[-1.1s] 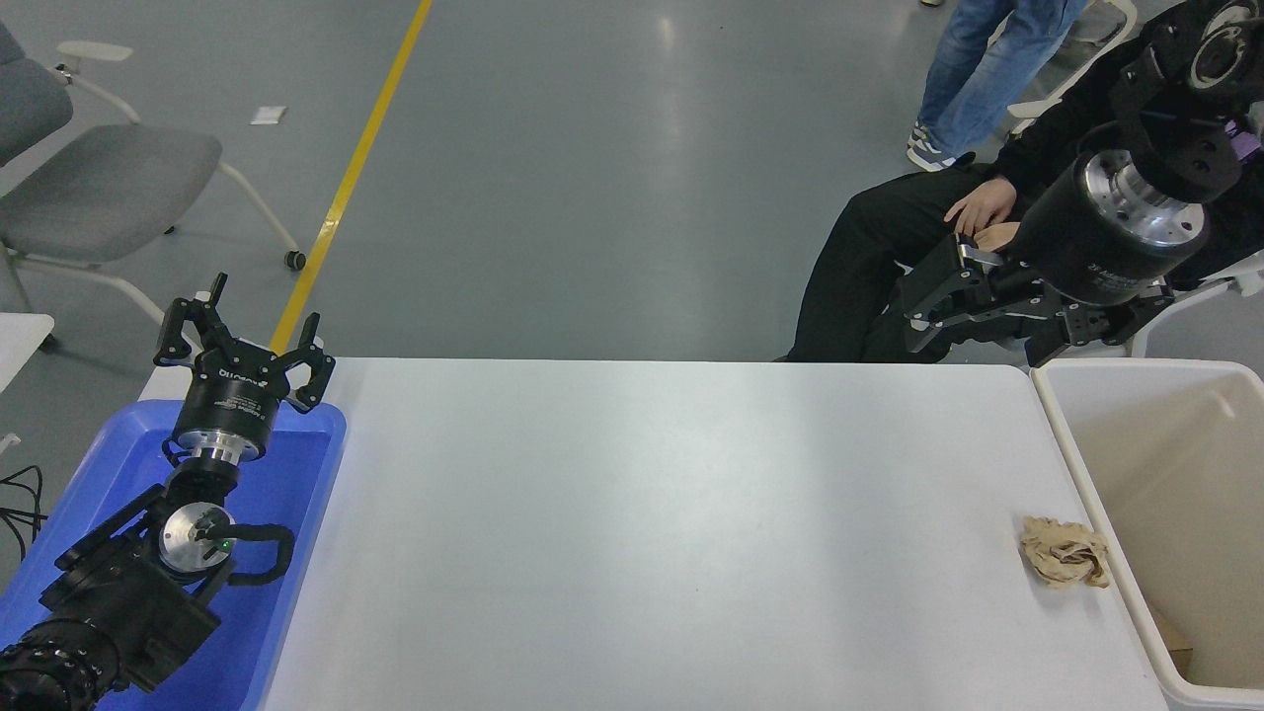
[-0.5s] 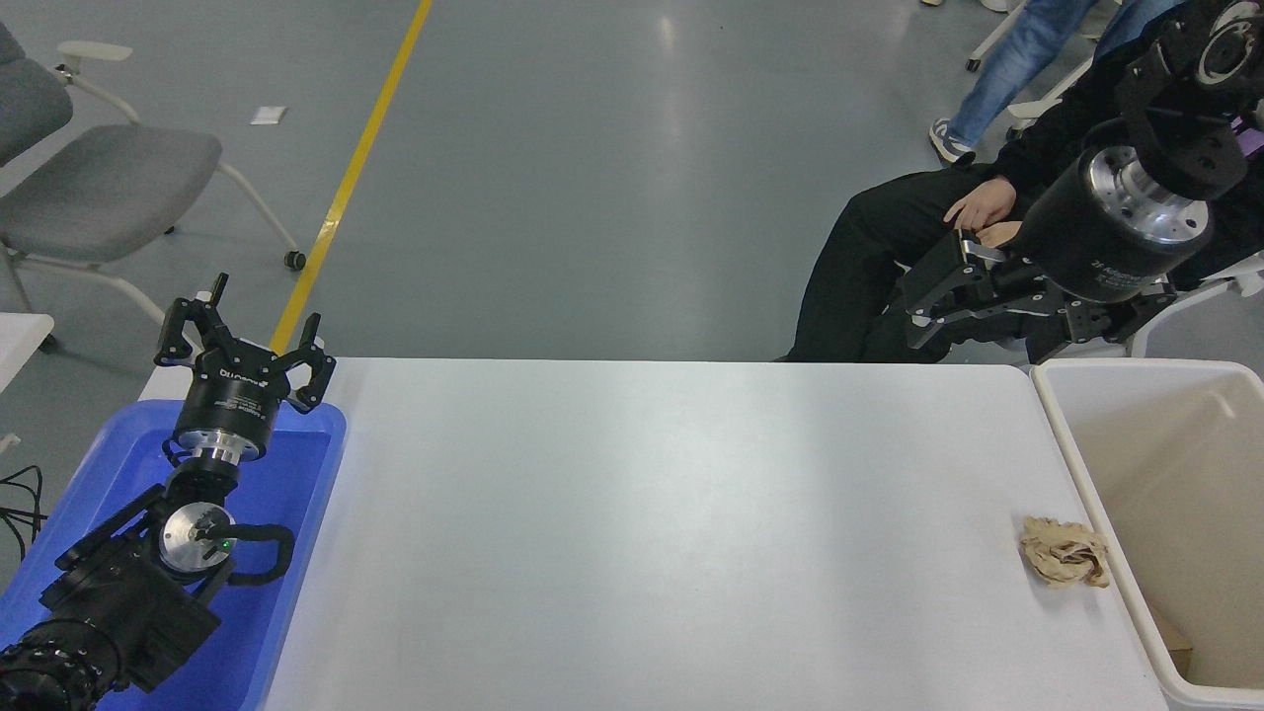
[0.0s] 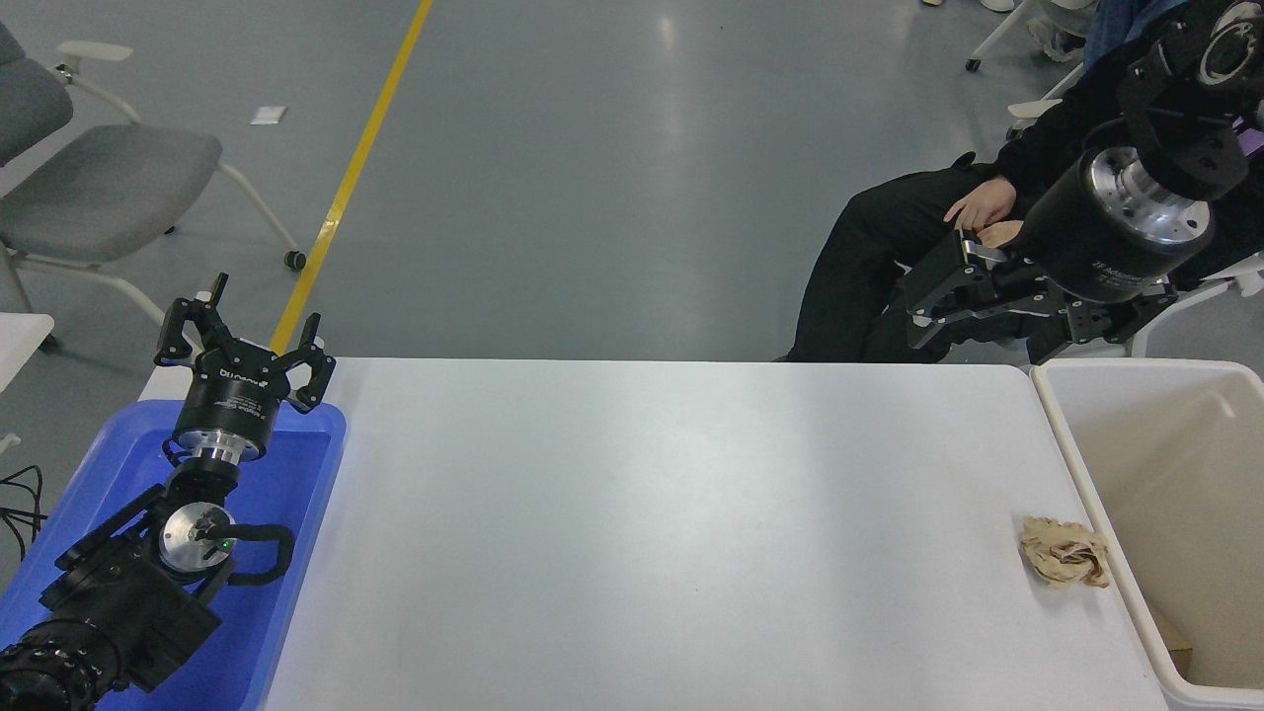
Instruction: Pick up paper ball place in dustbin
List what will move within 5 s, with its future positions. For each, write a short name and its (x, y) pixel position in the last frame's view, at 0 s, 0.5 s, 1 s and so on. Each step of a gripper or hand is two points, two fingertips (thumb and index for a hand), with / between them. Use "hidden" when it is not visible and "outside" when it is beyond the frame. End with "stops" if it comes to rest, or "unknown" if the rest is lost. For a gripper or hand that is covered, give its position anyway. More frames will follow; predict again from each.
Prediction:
crumpled brown paper ball: (1065, 553) (1065, 553) (1065, 553) (1065, 553) (1065, 553) (1065, 553) (1065, 554) (1074, 548) (1110, 508) (1170, 433) (1207, 381)
human hand on the left: (946, 219)/(958, 233) (949, 217)/(961, 227) (952, 217)/(964, 227) (954, 217)/(966, 229) (954, 215)/(964, 223) (955, 215)/(965, 223) (956, 215)/(967, 223) (966, 193)/(972, 206) (1018, 114)/(1005, 133) (1098, 39)/(1072, 53) (1118, 32)/(1094, 45)
human hand on the right: (987, 225)/(976, 237) (984, 217)/(970, 226) (984, 215)/(970, 225) (987, 213)/(974, 225) (978, 217)/(964, 225) (986, 216)/(972, 225) (987, 215)/(972, 224) (996, 199)/(980, 211) (1038, 134)/(1014, 146) (1116, 52)/(1067, 55) (1139, 47)/(1090, 45)
robot's right gripper: (923, 337)/(1034, 354) (957, 337)/(1067, 363) (1106, 398)/(1212, 437) (1082, 505)/(1178, 537) (1047, 519)/(1136, 549) (1039, 528)/(1120, 553) (1054, 552)/(1083, 561) (1065, 566)/(1065, 566) (1115, 513)/(1115, 513) (1180, 419)/(1180, 419) (1225, 379)/(1225, 379)

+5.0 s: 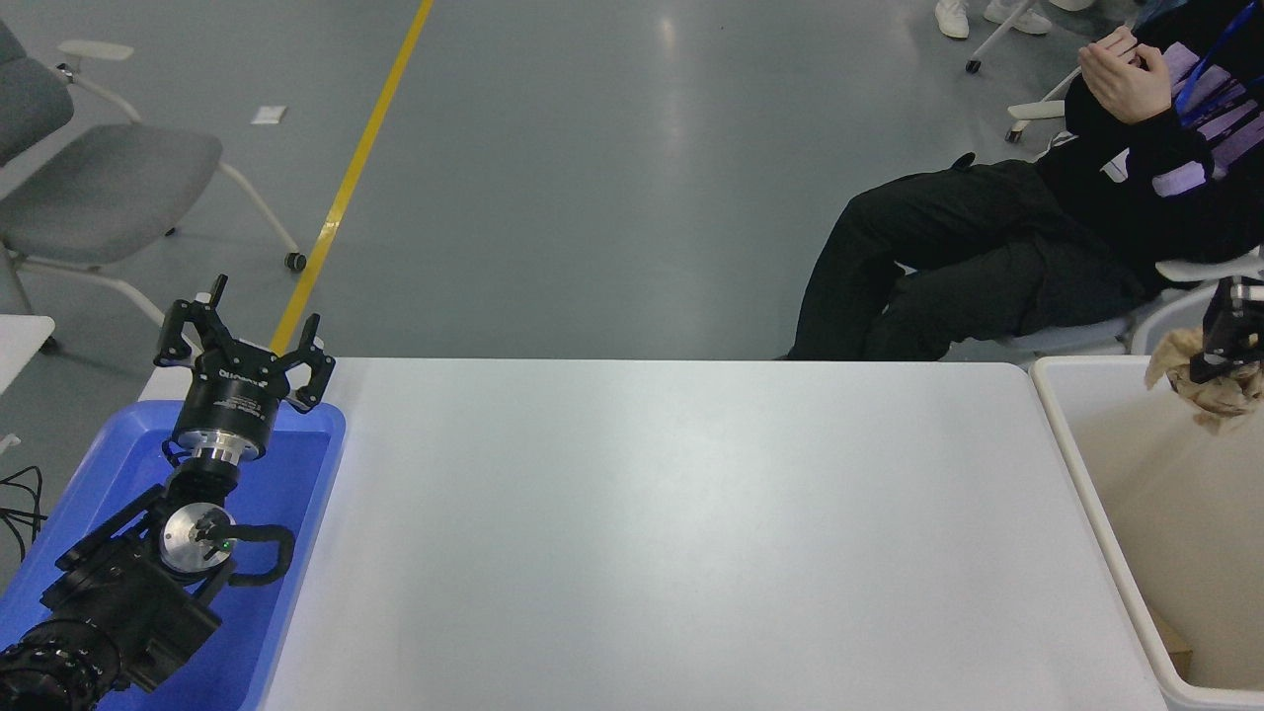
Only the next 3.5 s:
crumpled brown paper ball: (1205, 377) (1242, 432) (1244, 485) (1235, 496) (1195, 525) hidden hidden hidden
human hand on the left: (1118, 32)/(1094, 45) (1120, 34)/(1092, 45) (1126, 34)/(1096, 45) (1126, 31)/(1100, 46) (1114, 40)/(1087, 58) (1103, 62)/(1071, 70) (1095, 66)/(1063, 74) (1085, 70)/(1053, 78)
human hand on the right: (1140, 47)/(1090, 45) (1134, 45)/(1086, 43) (1141, 47)/(1092, 43) (1140, 46)/(1094, 42) (1118, 58)/(1083, 59) (1097, 72)/(1067, 80) (1089, 76)/(1060, 84) (1082, 82)/(1053, 91)
robot's right gripper: (1221, 376)/(1221, 376) outside (1257, 485)/(1257, 485) (1231, 467)/outside (1252, 447)/outside (1235, 430)/outside (1132, 416)/(1221, 464) (963, 379)/(1067, 402)

